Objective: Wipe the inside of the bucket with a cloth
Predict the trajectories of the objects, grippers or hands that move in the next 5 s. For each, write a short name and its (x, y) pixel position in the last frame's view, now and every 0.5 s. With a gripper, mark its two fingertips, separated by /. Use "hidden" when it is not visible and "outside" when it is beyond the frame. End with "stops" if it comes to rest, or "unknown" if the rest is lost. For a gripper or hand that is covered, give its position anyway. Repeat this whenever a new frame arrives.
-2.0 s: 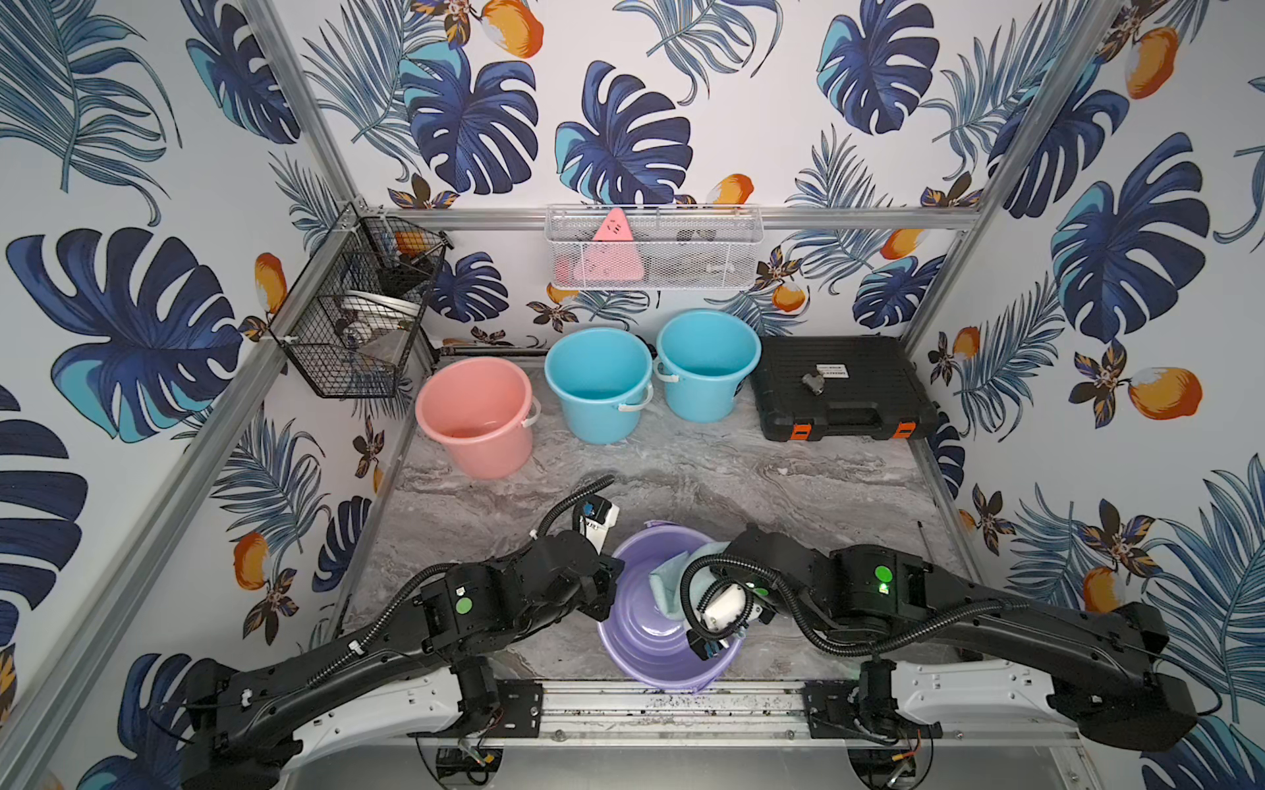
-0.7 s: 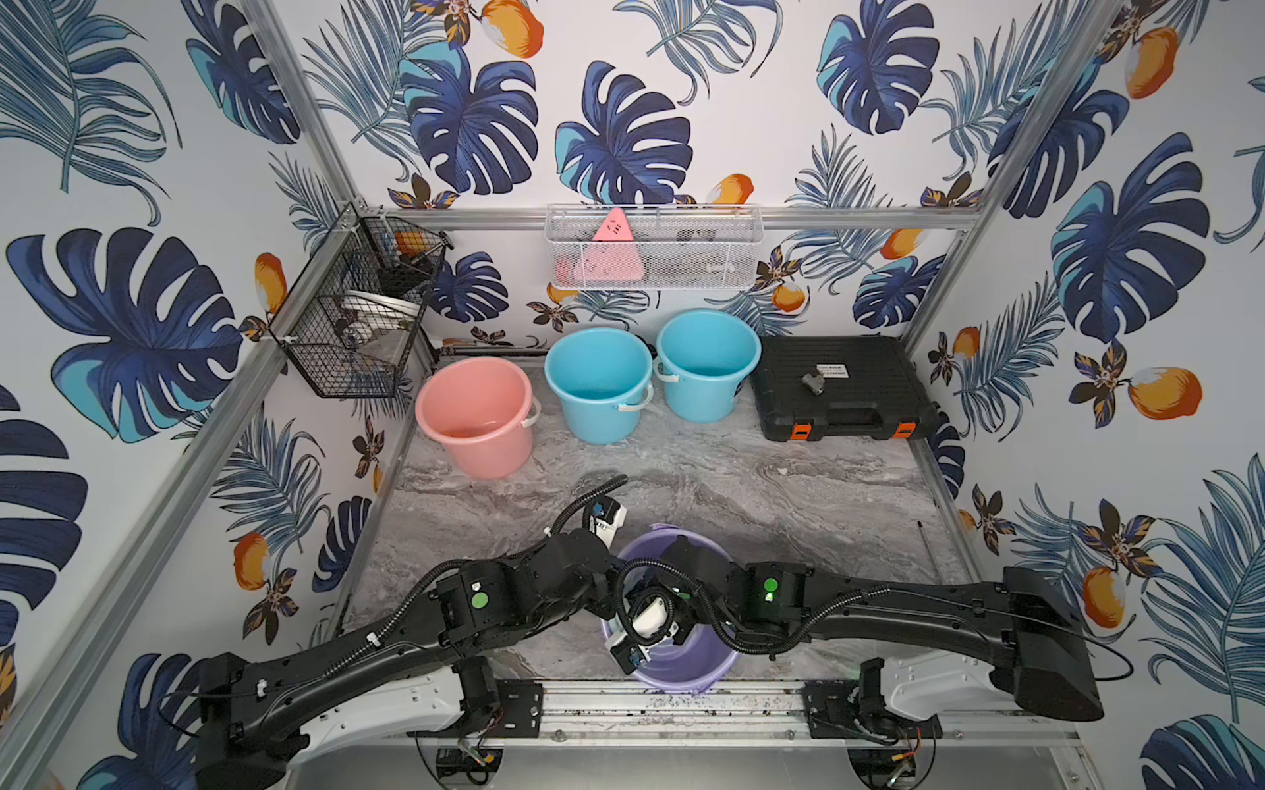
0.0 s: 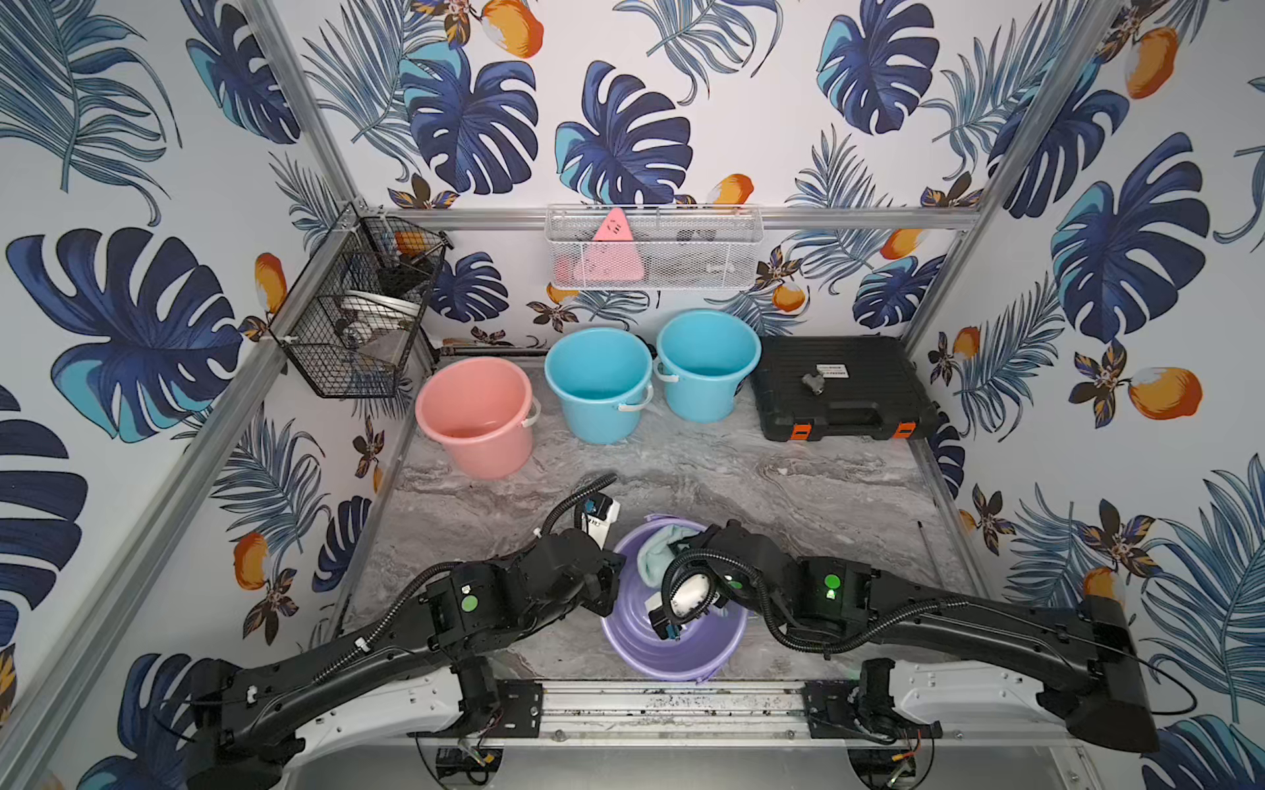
purple bucket: (674, 598) (679, 595) (699, 580) (738, 561) (807, 525) (859, 494) (878, 472) (884, 459) (887, 452) stops
mint green cloth: (668, 561) (708, 599) (703, 591) (759, 470) (848, 448) (880, 450) (873, 449) (869, 447) (864, 448) (852, 452) (827, 461)
robot's left gripper: (620, 559)/(626, 562) (620, 556)/(625, 558) (645, 540)/(650, 541) (680, 526)/(685, 527) (751, 488)/(756, 489) (806, 461)/(811, 461) (822, 442)/(827, 442) (820, 437)/(836, 434) (826, 432)/(853, 428) (781, 414)/(811, 411) (676, 399)/(708, 394)
robot's right gripper: (675, 543)/(674, 540) (718, 585)/(717, 581) (689, 585)/(690, 581) (781, 445)/(785, 444) (879, 430)/(883, 430) (905, 432)/(910, 432) (896, 426)/(901, 426) (897, 427)/(901, 427) (897, 427)/(902, 427) (866, 439)/(871, 439) (844, 441)/(848, 441)

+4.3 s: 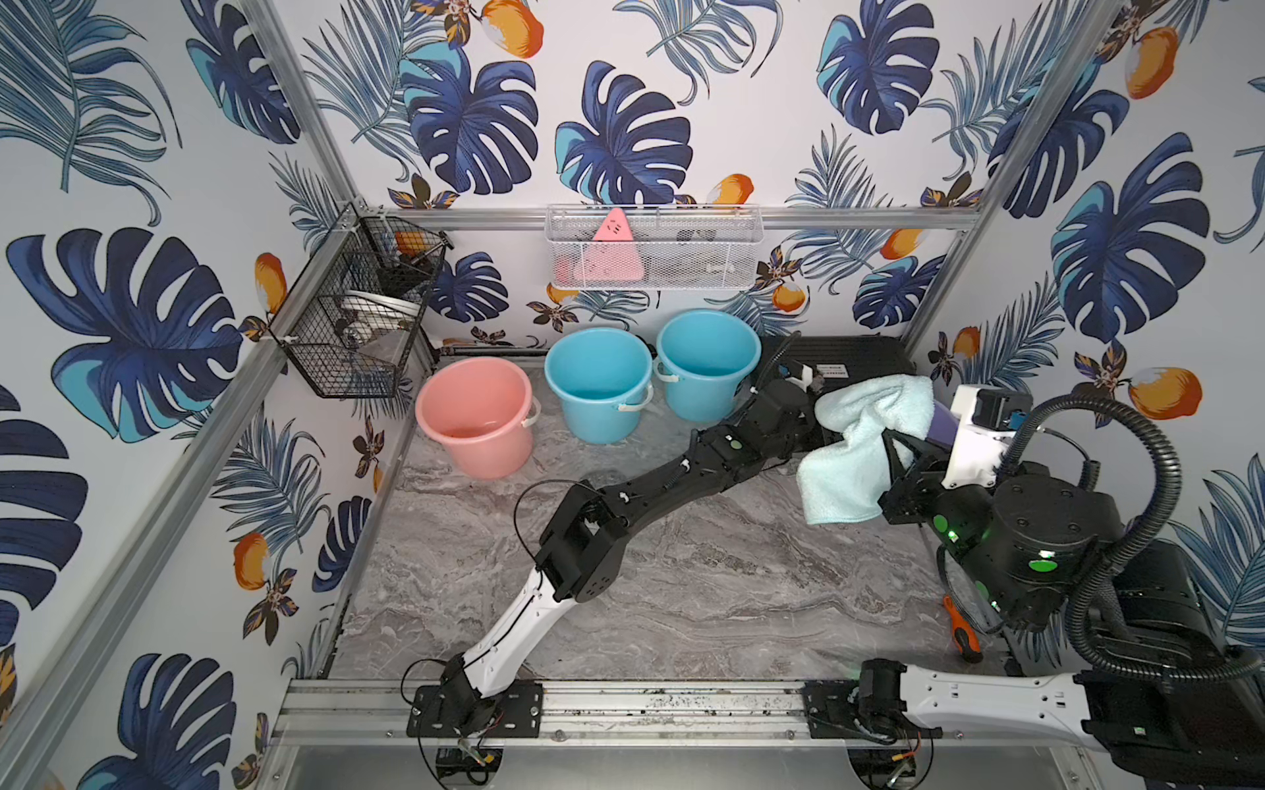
mint green cloth: (862, 448) (837, 458) (812, 467) (787, 476) (782, 476) (781, 475) (781, 473) (783, 471) (788, 469) stops
robot's left gripper: (818, 420)/(849, 417) (714, 403)/(743, 400) (628, 398)/(659, 390) (538, 425)/(568, 410) (466, 461)/(496, 432) (454, 446)/(478, 416) (455, 445)/(481, 408) (465, 429)/(486, 388) (480, 430)/(492, 406) (475, 427)/(478, 418) (482, 430)/(489, 417)
robot's right gripper: (885, 430)/(890, 429) (840, 444)/(844, 444) (817, 453)/(820, 454) (803, 456)/(807, 456) (798, 455)/(801, 456) (798, 454)/(801, 455) (795, 453)/(799, 453) (799, 451)/(803, 451) stops

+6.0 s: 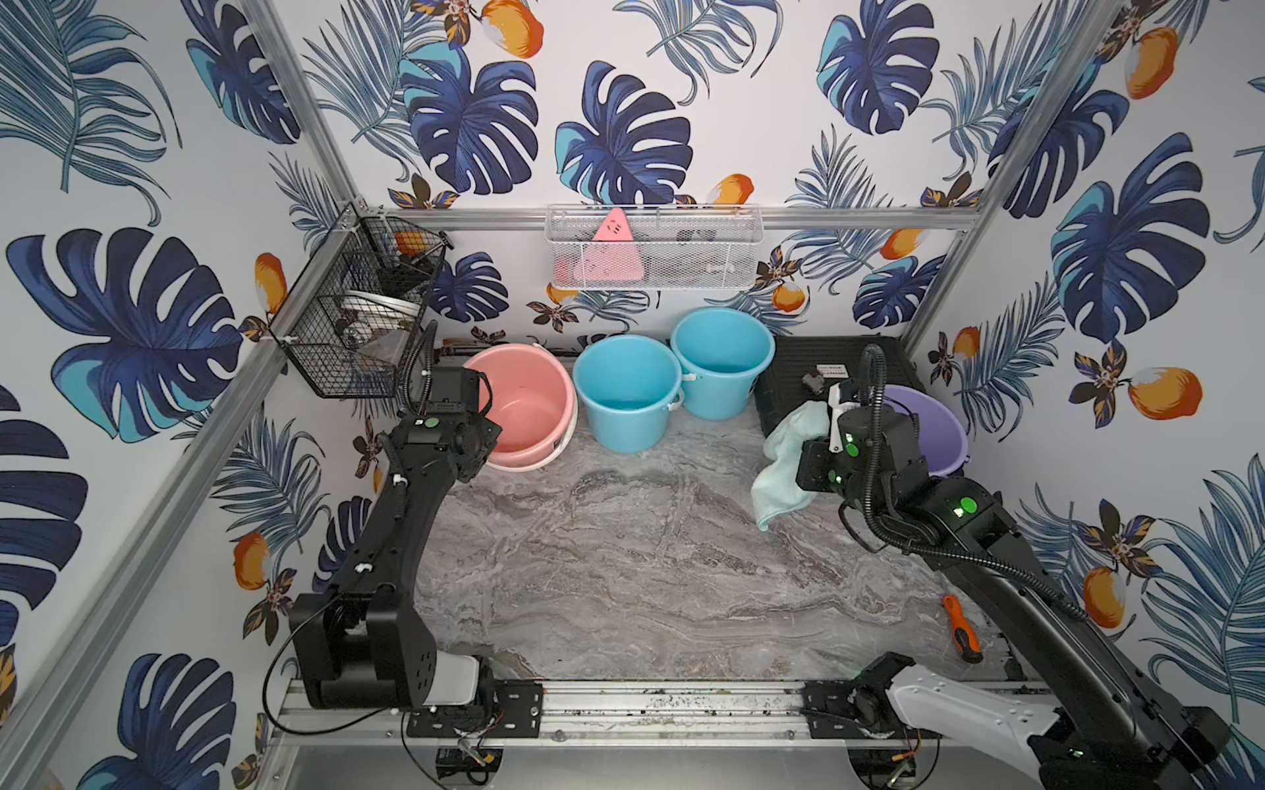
pink bucket: (516, 407) (574, 476) (629, 535) (669, 566) (674, 569) (680, 575) (688, 583) (680, 579) (676, 576) (678, 579) (682, 589)
mint green cloth: (791, 464) (770, 467) (741, 486) (698, 548) (682, 581) (670, 598) (676, 600) (666, 597) (665, 592) (673, 595) (670, 613)
robot's left gripper: (474, 451)/(479, 444) (510, 490)/(518, 486) (567, 524)/(575, 525) (615, 535)/(624, 538) (615, 540)/(623, 543) (623, 542)/(631, 545) (622, 543)/(640, 549) (625, 541)/(633, 544) (623, 544)/(632, 547) (618, 542)/(626, 545) (627, 552)/(635, 555)
robot's right gripper: (806, 445)/(810, 445) (793, 435)/(796, 435) (753, 451)/(755, 450) (689, 531)/(690, 528) (679, 563)/(680, 560) (673, 589)/(673, 586) (682, 600)/(682, 597) (673, 598)/(673, 595) (666, 560)/(665, 557) (688, 570)/(687, 567) (667, 617)/(666, 614)

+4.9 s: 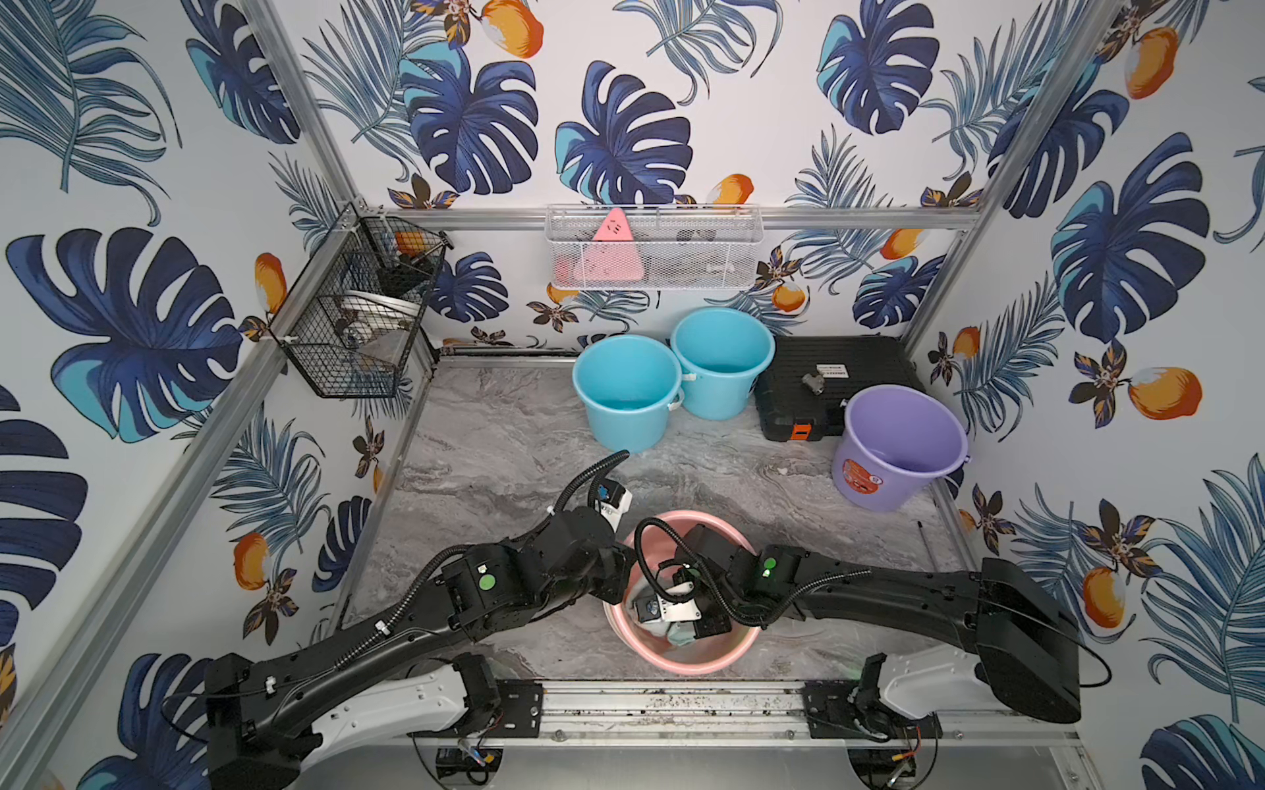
mint green cloth: (672, 616) (665, 600) (670, 563) (678, 584) (676, 611) (657, 588) (657, 548) (666, 545) (666, 552) (666, 559) (663, 564)
robot's right gripper: (673, 614)/(672, 611) (653, 578)/(654, 575) (670, 537)/(670, 534) (688, 559)/(688, 556) (677, 609)/(677, 606) (647, 589)/(647, 586) (650, 539)/(650, 537) (682, 544)/(682, 541) (682, 602)/(682, 599) (677, 585)/(677, 581) (668, 548)/(668, 545)

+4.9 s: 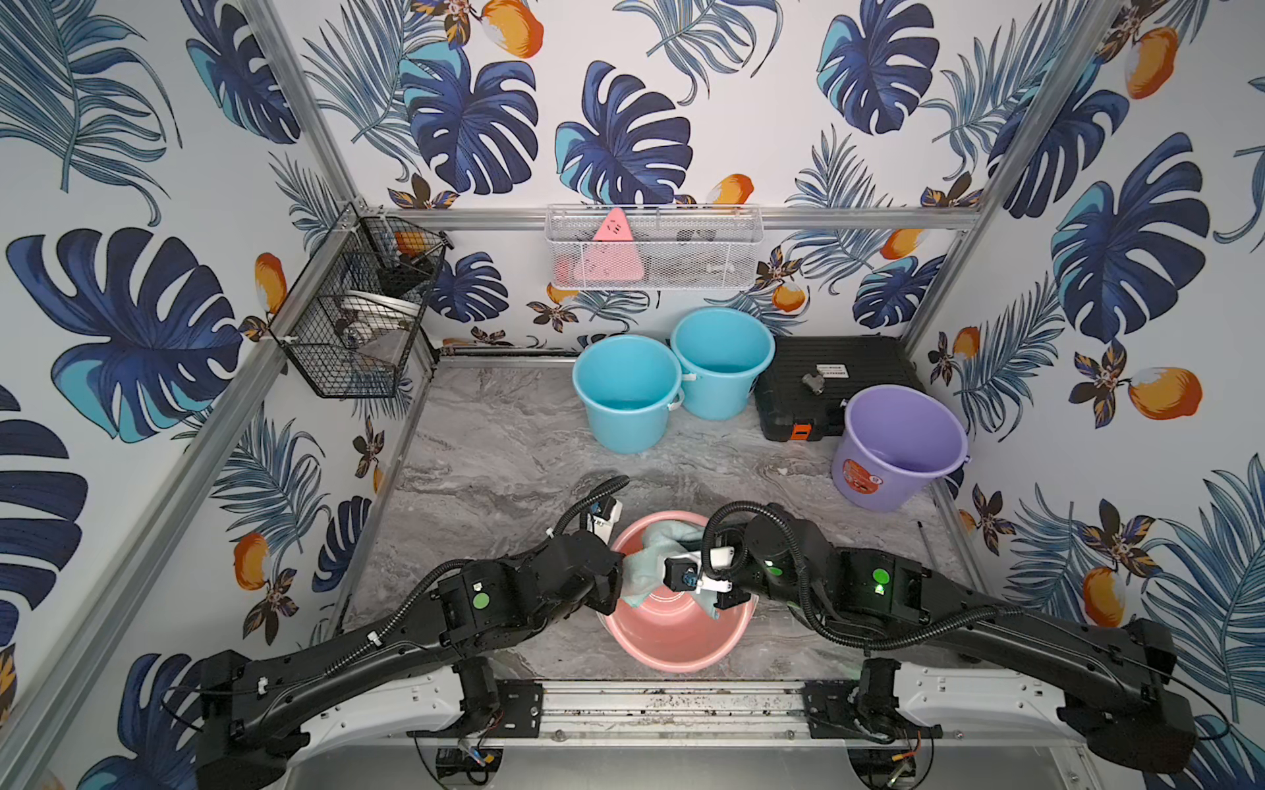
mint green cloth: (666, 565) (649, 563) (646, 567) (650, 556) (667, 564) (670, 588) (659, 600) (656, 585) (672, 598) (672, 600) (660, 596)
robot's right gripper: (677, 549)/(677, 545) (650, 555)/(649, 552) (643, 560)/(642, 557) (649, 534)/(649, 530) (666, 535)/(666, 532) (666, 558)/(665, 555) (655, 552)/(654, 549) (664, 551)/(664, 548) (696, 563)/(695, 559) (690, 576)/(688, 573) (676, 571)/(675, 568)

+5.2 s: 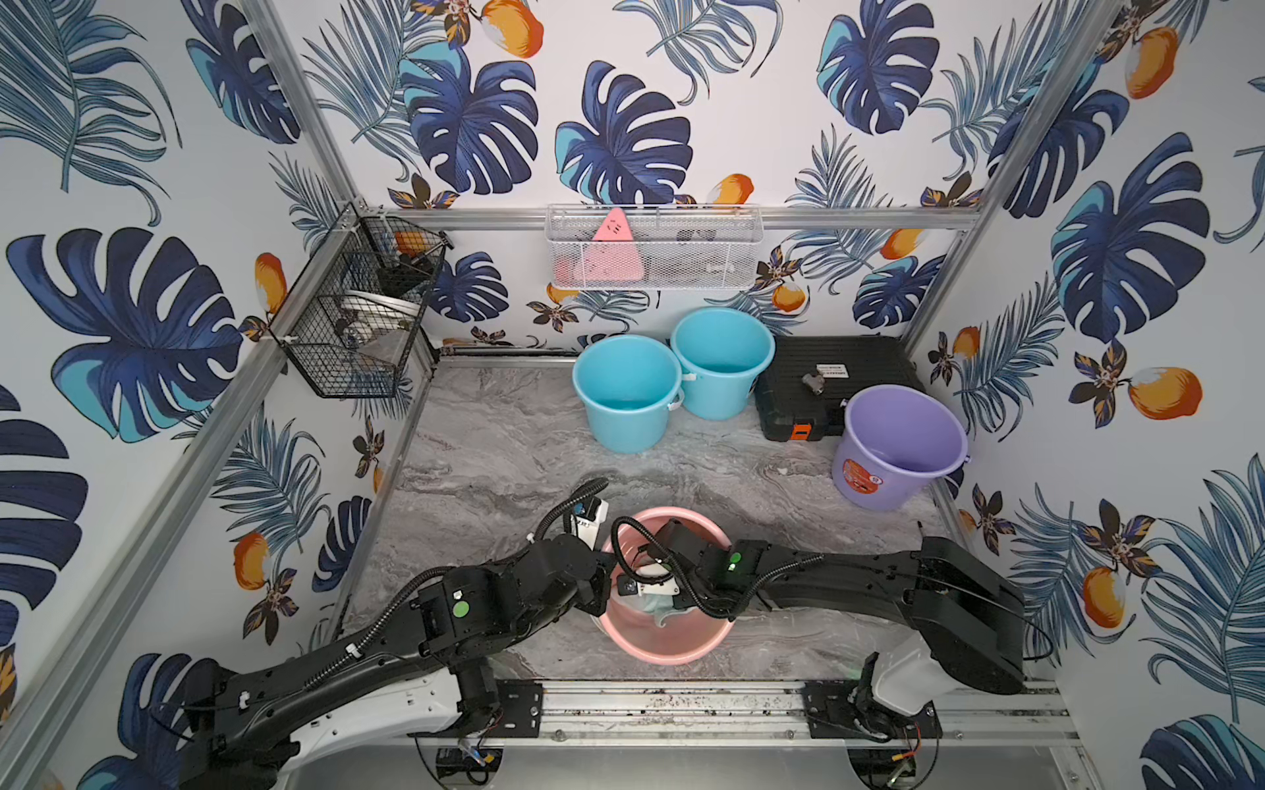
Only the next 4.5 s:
mint green cloth: (654, 594) (662, 589) (671, 589) (673, 608) (676, 628) (650, 608) (646, 598) (663, 615) (646, 630) (635, 620)
robot's right gripper: (669, 568)/(668, 564) (676, 566)/(676, 563) (697, 563)/(698, 559) (715, 584)/(717, 581) (672, 596)/(675, 594) (662, 594)/(665, 592) (658, 573)/(661, 572) (669, 575)/(672, 574) (638, 601)/(640, 600) (638, 586)/(641, 585)

